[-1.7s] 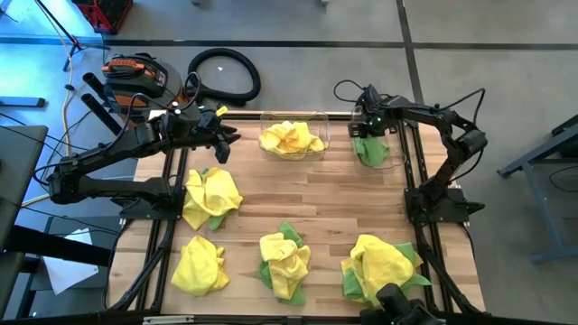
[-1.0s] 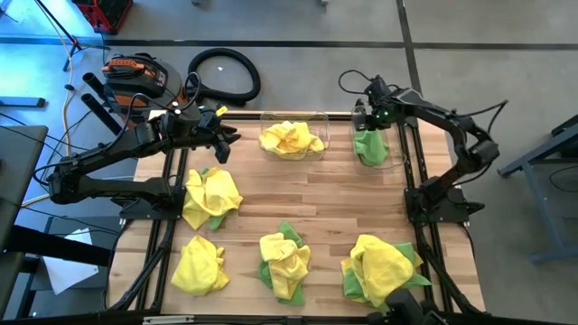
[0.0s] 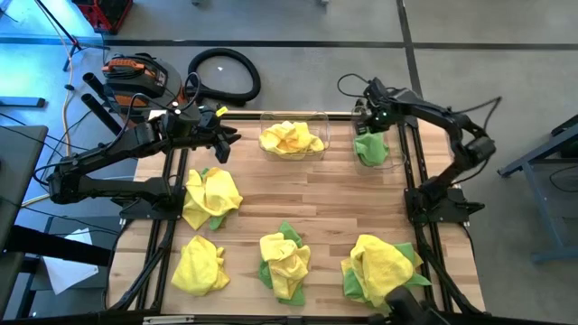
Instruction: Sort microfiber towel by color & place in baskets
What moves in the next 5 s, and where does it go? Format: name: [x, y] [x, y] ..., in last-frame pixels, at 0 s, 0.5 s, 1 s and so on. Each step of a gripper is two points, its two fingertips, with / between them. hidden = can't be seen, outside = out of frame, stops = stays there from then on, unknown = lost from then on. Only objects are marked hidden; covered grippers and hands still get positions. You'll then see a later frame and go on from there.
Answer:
yellow microfiber towel: [210, 196] [210, 196] [210, 196] [210, 196] [210, 196] [210, 196] [210, 196] [214, 193] [237, 179] [281, 153] [303, 130]
robot's left gripper: [237, 131]/[240, 135] [237, 130]/[240, 135] [233, 143]/[235, 148] [230, 155]/[233, 161] [234, 163]/[237, 169] [225, 182]/[229, 188] [216, 194]/[219, 199] [217, 192]/[217, 192] [229, 156]/[229, 156] [273, 145]/[273, 145] [295, 105]/[295, 105]
robot's right gripper: [371, 131]/[371, 131] [375, 128]/[375, 128] [360, 140]/[360, 140] [340, 168]/[340, 168] [329, 186]/[329, 186] [343, 188]/[343, 188] [345, 188]/[345, 188] [345, 184]/[345, 184] [342, 174]/[343, 172] [325, 166]/[329, 156] [333, 179]/[336, 173]

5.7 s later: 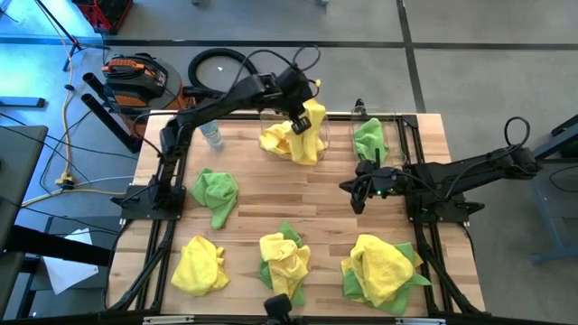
robot's left gripper: [303, 110]/[303, 110] [309, 133]/[309, 133] [309, 140]/[310, 142] [307, 125]/[310, 131] [308, 135]/[314, 138] [304, 146]/[310, 148] [308, 143]/[314, 145] [308, 132]/[313, 135] [305, 142]/[309, 149] [308, 183]/[312, 191] [282, 204]/[284, 211]
robot's right gripper: [339, 186]/[339, 186] [340, 186]/[340, 186] [340, 186]/[340, 186] [340, 186]/[340, 186] [340, 185]/[340, 185] [340, 185]/[340, 185] [340, 185]/[340, 185] [340, 185]/[340, 185] [341, 188]/[341, 188] [341, 192]/[341, 192] [341, 199]/[341, 199]

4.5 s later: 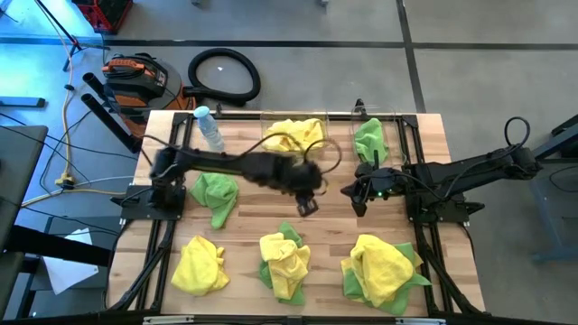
yellow microfiber towel: [381, 268] [381, 268] [381, 268] [381, 268] [381, 268] [380, 268] [366, 254] [334, 206] [304, 150] [296, 133] [295, 133]
robot's left gripper: [308, 183]/[312, 191] [282, 204]/[284, 211] [255, 204]/[255, 211] [238, 198]/[238, 205] [236, 197]/[236, 205] [236, 199]/[236, 206] [236, 199]/[236, 206] [237, 194]/[237, 202] [236, 172]/[237, 179] [228, 152]/[231, 158] [227, 147]/[230, 152]
robot's right gripper: [341, 192]/[341, 192] [341, 199]/[341, 199] [359, 209]/[359, 209] [368, 245]/[369, 244] [358, 259]/[367, 256] [355, 261]/[360, 259] [351, 249]/[351, 249] [339, 201]/[339, 201] [312, 138]/[312, 138] [298, 112]/[298, 112] [287, 125]/[287, 125]

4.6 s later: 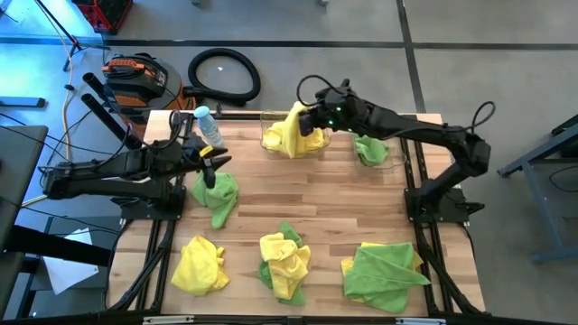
robot's right gripper: [300, 112]/[300, 112] [288, 131]/[288, 131] [297, 138]/[297, 138] [292, 140]/[294, 139] [287, 139]/[293, 137] [287, 129]/[292, 128] [287, 117]/[293, 115] [279, 134]/[284, 133] [275, 132]/[279, 131] [282, 122]/[286, 121] [275, 143]/[276, 143]

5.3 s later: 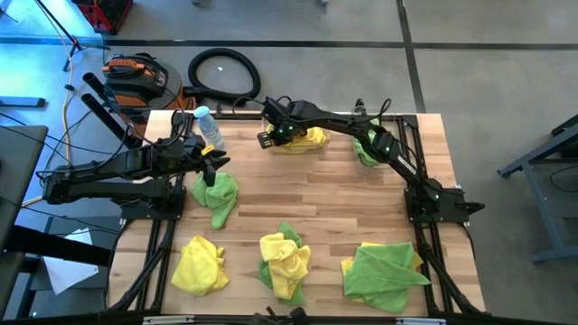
green microfiber towel: [215, 196] [215, 196] [215, 196] [215, 196] [219, 197] [228, 199] [253, 192] [293, 175] [327, 172] [330, 175] [338, 164]
robot's left gripper: [226, 153]/[230, 158] [226, 153]/[230, 158] [226, 157]/[229, 162] [225, 177]/[228, 182] [217, 191]/[220, 197] [224, 198]/[224, 198] [258, 173]/[258, 173] [298, 163]/[298, 163] [333, 154]/[333, 154] [335, 148]/[335, 148] [323, 148]/[325, 153]
robot's right gripper: [275, 143]/[276, 143] [275, 133]/[275, 132] [276, 140]/[276, 140] [296, 162]/[296, 162] [309, 190]/[310, 190] [319, 212]/[319, 212] [337, 173]/[337, 173] [333, 172]/[336, 163] [330, 170]/[333, 155] [332, 165]/[332, 165] [334, 167]/[334, 166]

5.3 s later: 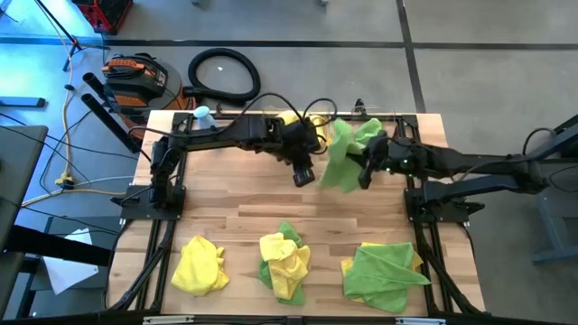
green microfiber towel: [342, 158] [367, 123] [398, 113] [390, 123] [381, 133] [375, 141] stops
robot's left gripper: [310, 159]/[312, 165] [293, 164]/[295, 169] [256, 166]/[257, 171] [240, 167]/[242, 172] [240, 168]/[242, 172] [240, 168]/[242, 172] [240, 168]/[242, 172] [242, 167]/[244, 171] [242, 167]/[244, 171] [241, 163]/[243, 167] [248, 168]/[249, 172]
robot's right gripper: [346, 154]/[346, 154] [376, 120]/[376, 120] [400, 107]/[400, 107] [380, 127]/[380, 127] [374, 138]/[374, 138] [370, 138]/[376, 139] [371, 134]/[377, 134] [372, 142]/[372, 142] [369, 146]/[369, 146] [375, 135]/[375, 135] [373, 137]/[373, 137]

